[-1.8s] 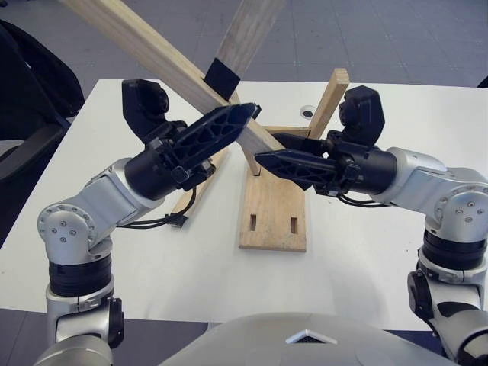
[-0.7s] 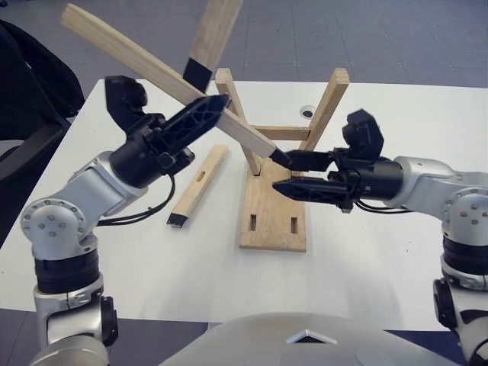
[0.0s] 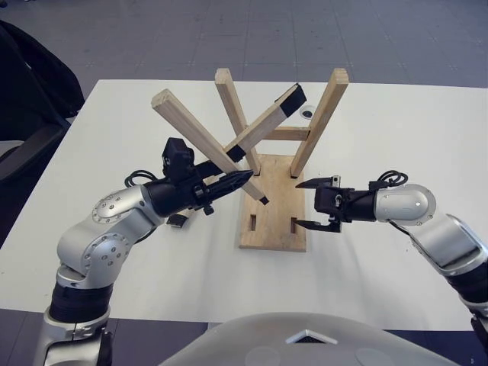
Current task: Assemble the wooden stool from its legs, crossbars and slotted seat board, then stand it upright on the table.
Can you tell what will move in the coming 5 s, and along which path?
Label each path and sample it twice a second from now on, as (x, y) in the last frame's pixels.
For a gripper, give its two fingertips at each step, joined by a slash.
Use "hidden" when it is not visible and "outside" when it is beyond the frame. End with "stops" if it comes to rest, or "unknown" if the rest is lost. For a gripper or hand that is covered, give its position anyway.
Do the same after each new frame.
slotted wooden seat board: (274, 201) (274, 201) (280, 195) (285, 189) (285, 189) (286, 189) (285, 190) (284, 188) (281, 187) stops
wooden leg: (239, 124) (239, 124) (242, 120) (243, 117) (244, 117) (246, 118) (242, 119) (239, 120) (237, 118) (233, 118) (230, 119)
wooden leg: (319, 123) (319, 123) (318, 114) (318, 107) (318, 107) (319, 108) (316, 108) (313, 107) (310, 106) (305, 105) (302, 104)
wooden crossbar with taped ends: (279, 133) (279, 133) (280, 127) (281, 121) (281, 121) (282, 122) (279, 123) (276, 122) (273, 121) (269, 120) (266, 120)
wooden leg: (209, 146) (207, 149) (220, 156) (232, 165) (239, 178) (243, 179) (251, 183) stops
wooden crossbar with taped ends: (266, 123) (265, 124) (278, 138) (289, 152) (291, 168) (295, 175) (302, 182) stops
left gripper: (253, 172)/(236, 156) (252, 175)/(236, 159) (261, 181)/(243, 165) (268, 190)/(250, 173) (270, 201)/(253, 183) (272, 203)/(256, 185) (276, 208)/(263, 189) (275, 208)/(262, 188) stops
right gripper: (293, 221)/(296, 186) (292, 230)/(282, 200) (302, 220)/(288, 195) (310, 211)/(292, 191) (310, 211)/(292, 191) (310, 212)/(293, 190) (310, 213)/(298, 189) (314, 208)/(309, 179) (319, 212)/(315, 182) (319, 217)/(317, 187) (319, 218)/(318, 188)

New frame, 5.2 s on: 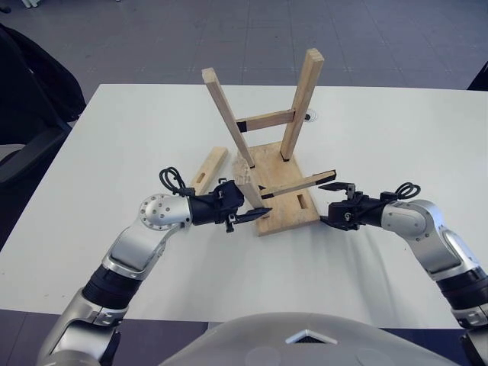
slotted wooden seat board: (278, 187) (272, 187) (265, 191) (264, 191) (262, 181) (262, 176) stops
wooden leg: (230, 119) (223, 119) (219, 117) (216, 119) (223, 108) (228, 100) stops
wooden leg: (301, 104) (295, 104) (294, 108) (291, 108) (297, 104) (300, 100) stops
wooden crossbar with taped ends: (265, 120) (259, 121) (256, 121) (253, 124) (259, 115) (264, 109) stops
wooden leg: (249, 186) (242, 189) (231, 189) (223, 191) (217, 175) (213, 163) stops
wooden crossbar with taped ends: (299, 185) (292, 185) (283, 189) (274, 191) (268, 180) (262, 172) stops
wooden leg: (199, 185) (199, 185) (199, 185) (199, 185) (199, 185) (199, 185) (199, 185) (123, 99) (132, 17) (241, 35) (283, 54)
left gripper: (272, 209)/(262, 188) (267, 212)/(256, 189) (261, 225)/(242, 192) (239, 242)/(221, 203) (242, 227)/(223, 194) (212, 195)/(183, 172) (200, 205)/(177, 193) (136, 141)/(109, 140) (147, 41)/(116, 36) (216, 101)/(192, 79) (243, 133)/(221, 106)
right gripper: (319, 218)/(318, 188) (314, 219)/(312, 189) (306, 225)/(303, 194) (302, 226)/(301, 195) (299, 223)/(299, 194) (303, 221)/(305, 192) (306, 215)/(309, 186) (316, 180)/(331, 154) (307, 91)/(324, 73) (309, 29)/(288, 59) (267, 43)/(249, 57)

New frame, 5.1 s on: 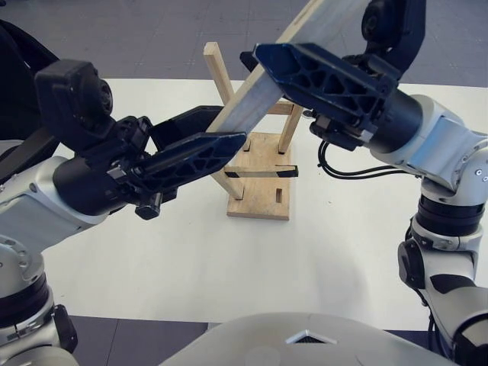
slotted wooden seat board: (262, 176) (262, 176) (262, 176) (262, 176) (262, 176) (262, 176) (262, 177) (264, 175) (267, 171) (271, 164) (271, 161)
wooden leg: (228, 98) (228, 98) (228, 98) (228, 98) (228, 99) (229, 99) (230, 100) (234, 98) (244, 92) (251, 85) (252, 82)
wooden leg: (300, 98) (300, 98) (300, 99) (300, 99) (301, 99) (301, 100) (301, 100) (304, 100) (312, 98) (317, 93) (318, 91)
wooden crossbar with taped ends: (264, 108) (264, 108) (264, 108) (264, 108) (264, 108) (264, 109) (264, 109) (268, 108) (277, 104) (283, 97) (284, 95)
wooden leg: (213, 162) (213, 162) (213, 162) (213, 162) (213, 162) (214, 163) (215, 163) (217, 159) (220, 150) (225, 139) (225, 135)
wooden crossbar with taped ends: (262, 172) (262, 172) (262, 172) (262, 172) (262, 172) (263, 172) (264, 172) (265, 170) (266, 163) (267, 152) (267, 149)
wooden leg: (288, 57) (294, 57) (333, 65) (367, 107) (342, 153) (332, 157) (322, 161) (316, 162) (316, 161) (311, 153) (310, 150)
left gripper: (246, 136)/(224, 108) (242, 147)/(221, 115) (235, 195)/(218, 156) (226, 236)/(214, 206) (231, 229)/(215, 205) (233, 232)/(218, 209) (236, 235)/(221, 213) (236, 233)/(221, 210) (232, 222)/(216, 199) (218, 135)/(189, 101) (268, 101)/(243, 64)
right gripper: (255, 49)/(241, 56) (254, 67)/(244, 67) (289, 86)/(277, 83) (325, 136)/(318, 127) (306, 186)/(309, 171) (298, 188)/(305, 172) (290, 190)/(301, 172) (285, 190)/(299, 171) (286, 186)/(300, 168) (284, 179)/(300, 160) (283, 175)/(300, 157)

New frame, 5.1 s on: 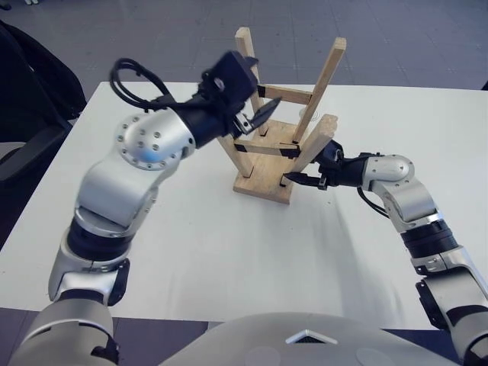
slotted wooden seat board: (271, 161) (271, 160) (271, 160) (273, 160) (275, 161) (278, 158) stops
wooden leg: (252, 82) (254, 81) (256, 80) (258, 80) (258, 82) (261, 80) (265, 77) (269, 76) (271, 75) (251, 82) (237, 84)
wooden leg: (318, 91) (320, 90) (322, 90) (323, 91) (324, 90) (326, 88) (329, 86) (334, 88) (337, 88) (318, 81) (306, 73)
wooden crossbar with taped ends: (284, 95) (286, 93) (289, 93) (290, 93) (290, 94) (292, 91) (295, 90) (300, 90) (302, 90) (284, 90) (271, 87)
wooden leg: (225, 135) (225, 131) (226, 131) (227, 132) (230, 134) (233, 130) (235, 126) (236, 126) (236, 125) (247, 137) (253, 145)
wooden crossbar with taped ends: (267, 149) (267, 148) (267, 149) (269, 149) (271, 150) (274, 147) (275, 144) (275, 145) (274, 146) (286, 148) (295, 148)
wooden leg: (310, 149) (309, 147) (309, 147) (311, 148) (313, 149) (315, 146) (315, 144) (315, 147) (315, 149) (329, 140) (340, 133)
left gripper: (281, 98)/(258, 60) (297, 135)/(291, 104) (255, 92)/(233, 65) (149, 56)/(109, 39) (231, 148)/(214, 124) (243, 161)/(228, 141) (234, 181)/(218, 165) (225, 189)/(209, 175) (232, 177)/(215, 163) (248, 180)/(230, 165) (253, 186)/(236, 170)
right gripper: (283, 175)/(300, 157) (282, 172)/(300, 155) (282, 173)/(300, 155) (284, 174)/(301, 156) (287, 175)/(304, 156) (289, 171)/(306, 154) (290, 169)/(306, 152) (292, 183)/(305, 164) (307, 172)/(321, 153) (314, 157)/(327, 138) (341, 93)/(361, 84)

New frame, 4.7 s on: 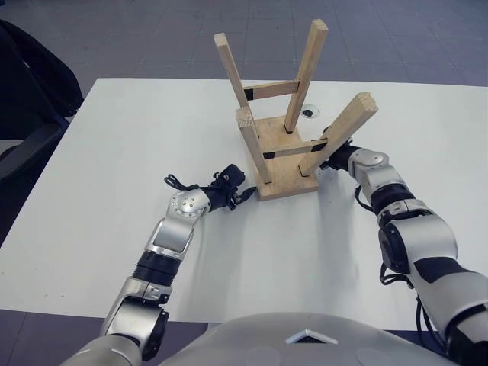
wooden leg: (237, 87) (236, 82) (237, 87) (237, 87) (240, 86) (251, 82) (251, 82) (250, 82) (249, 83) (246, 83) (241, 82)
wooden leg: (305, 76) (307, 71) (305, 76) (305, 76) (308, 77) (318, 79) (319, 78) (318, 77) (316, 76) (314, 75) (309, 75)
wooden crossbar with taped ends: (271, 90) (271, 85) (271, 90) (271, 90) (274, 90) (285, 89) (285, 88) (285, 88) (282, 87) (280, 87) (275, 87)
wooden leg: (254, 146) (253, 144) (254, 146) (254, 146) (254, 144) (252, 139) (252, 138) (251, 138) (248, 138) (245, 139) (244, 138)
left gripper: (256, 188)/(237, 171) (250, 185)/(235, 169) (243, 187)/(226, 173) (244, 188)/(227, 174) (244, 188)/(228, 174) (244, 188)/(228, 174) (236, 182)/(219, 169) (235, 182)/(219, 170) (234, 184)/(217, 171) (227, 183)/(210, 170) (201, 173)/(182, 161)
right gripper: (313, 156)/(323, 136) (361, 50)/(386, 50) (329, 30)/(350, 21) (313, 40)/(337, 34) outside (320, 54)/(345, 43) (379, 68)/(402, 69) (320, 175)/(339, 171) (310, 163)/(329, 160) (304, 156)/(323, 154) (315, 168)/(326, 164)

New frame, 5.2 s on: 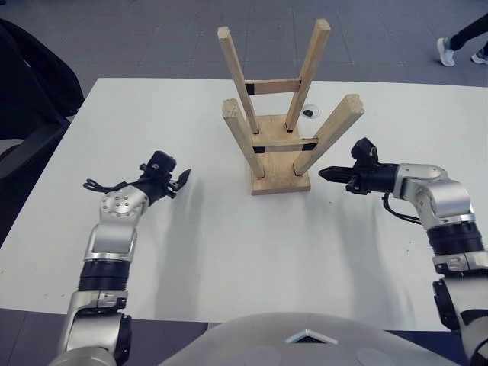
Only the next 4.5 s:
slotted wooden seat board: (277, 154) (277, 154) (277, 154) (277, 154) (275, 155) (271, 157) (255, 181) (255, 194) (263, 189) (272, 185)
wooden leg: (239, 82) (239, 82) (239, 82) (239, 82) (239, 82) (224, 90) (215, 106) (223, 112) (228, 112) (233, 111)
wooden leg: (307, 75) (307, 75) (307, 75) (307, 76) (307, 77) (290, 76) (295, 113) (315, 134) (320, 125) (325, 116)
wooden crossbar with taped ends: (273, 87) (273, 87) (273, 87) (273, 87) (273, 88) (258, 92) (220, 127) (212, 148) (222, 146) (232, 144)
wooden leg: (243, 138) (243, 138) (243, 138) (243, 138) (240, 138) (247, 148) (206, 163) (185, 171) (202, 171) (219, 171)
wooden crossbar with taped ends: (284, 146) (284, 146) (284, 146) (284, 146) (282, 147) (287, 148) (292, 160) (301, 165) (311, 157) (320, 149)
wooden leg: (329, 134) (329, 134) (329, 134) (329, 134) (326, 136) (327, 131) (301, 170) (297, 196) (315, 185) (333, 174)
left gripper: (191, 169)/(171, 157) (235, 169)/(218, 156) (233, 176)/(216, 162) (232, 177)/(216, 163) (231, 178)/(215, 165) (217, 176)/(200, 164) (177, 172)/(157, 159) (178, 176)/(159, 160) (197, 180)/(179, 163) (216, 184)/(200, 165)
right gripper: (319, 173)/(328, 169) (306, 173)/(316, 169) (314, 166)/(332, 167) (305, 153)/(324, 153) (314, 131)/(335, 133) (324, 116)/(345, 118) (311, 119)/(331, 112) (312, 137)/(328, 127) (322, 155)/(333, 144) (332, 173)/(338, 161)

